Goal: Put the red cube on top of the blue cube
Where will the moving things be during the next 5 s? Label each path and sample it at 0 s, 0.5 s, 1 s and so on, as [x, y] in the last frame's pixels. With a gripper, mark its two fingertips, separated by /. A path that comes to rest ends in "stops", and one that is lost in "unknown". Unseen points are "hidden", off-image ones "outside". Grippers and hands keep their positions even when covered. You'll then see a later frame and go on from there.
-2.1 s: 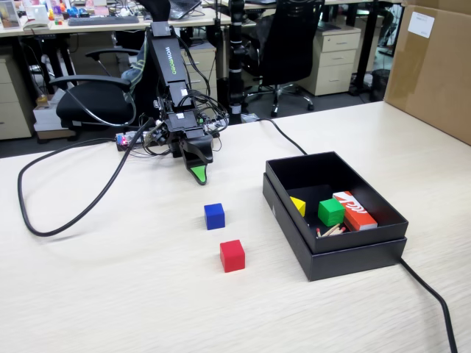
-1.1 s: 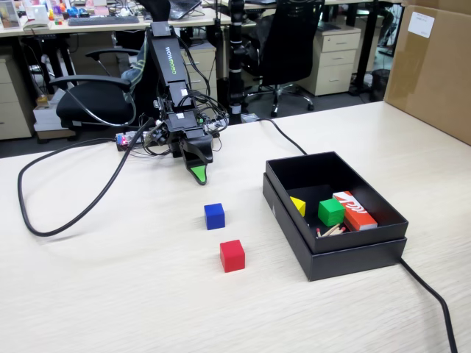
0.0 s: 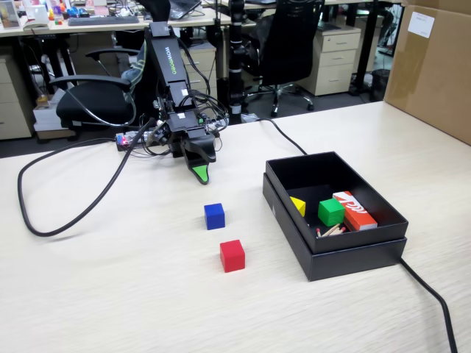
red cube: [233, 256] [233, 256] [233, 256] [233, 256] [233, 256] [233, 256] [231, 253] [230, 251] [227, 240] [221, 216] [214, 193]
black robot gripper: [205, 183]/[210, 162] [203, 179]/[211, 168] [210, 143]/[219, 136] [224, 172]/[235, 169] [228, 221]/[239, 232] [230, 244]/[238, 257] [229, 245]/[237, 259] [229, 246]/[235, 261] [226, 237]/[231, 252] [220, 215]/[224, 228] [213, 192]/[216, 204]

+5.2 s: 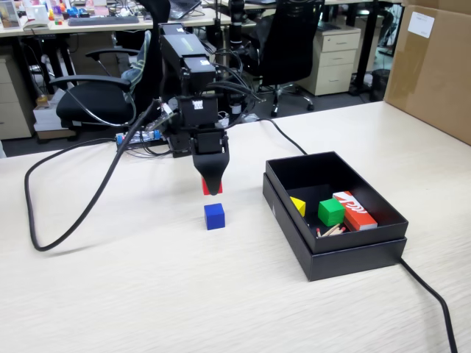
red cube: [212, 183] [213, 190] [210, 194] [210, 198] stops
black robot gripper: [210, 183]/[213, 195] [211, 190]/[214, 203] [208, 193]/[210, 207] [208, 196]/[210, 210] [210, 198]/[212, 211] [210, 198]/[214, 212] [210, 191]/[215, 203] [205, 172]/[211, 177] [197, 157]/[202, 157] [194, 169]/[197, 164] [198, 183]/[202, 163]

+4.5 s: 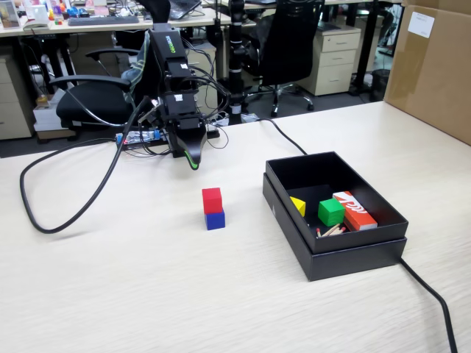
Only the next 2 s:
black robot gripper: [194, 169]/[197, 164] [198, 183]/[202, 163] stops

